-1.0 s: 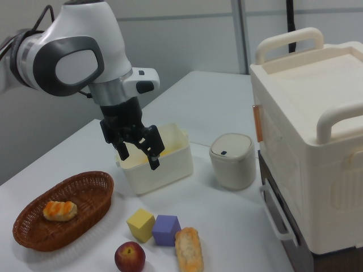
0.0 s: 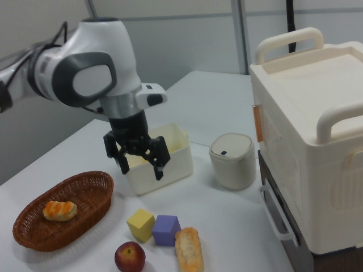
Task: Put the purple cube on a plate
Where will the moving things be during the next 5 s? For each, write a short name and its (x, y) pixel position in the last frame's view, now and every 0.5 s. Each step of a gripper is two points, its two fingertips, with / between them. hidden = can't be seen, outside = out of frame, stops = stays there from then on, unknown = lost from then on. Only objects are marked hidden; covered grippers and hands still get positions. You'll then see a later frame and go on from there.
purple cube: (166, 230) (166, 230) (166, 230) (166, 231) (166, 231) (168, 230) (169, 230) (176, 232) (209, 248) hidden hidden
long golden pastry: (189, 252) (189, 252) (189, 252) (189, 252) (190, 252) (190, 251) (191, 251) (193, 252) (204, 257) (196, 263) (193, 265)
gripper: (159, 178)/(128, 172) (174, 198)/(144, 198) (175, 221)/(147, 222) (178, 224)/(150, 225) (182, 224)/(154, 224) (182, 226)/(154, 226) (177, 230)/(157, 230) (178, 229)/(161, 228) (217, 249)/(196, 247) outside outside

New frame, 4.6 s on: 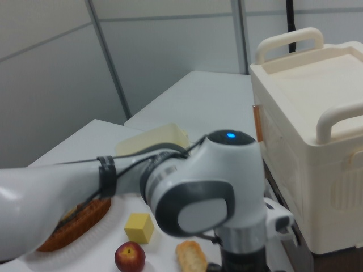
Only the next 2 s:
gripper: outside outside outside (230, 251)/(194, 240) (176, 195)/(153, 186)

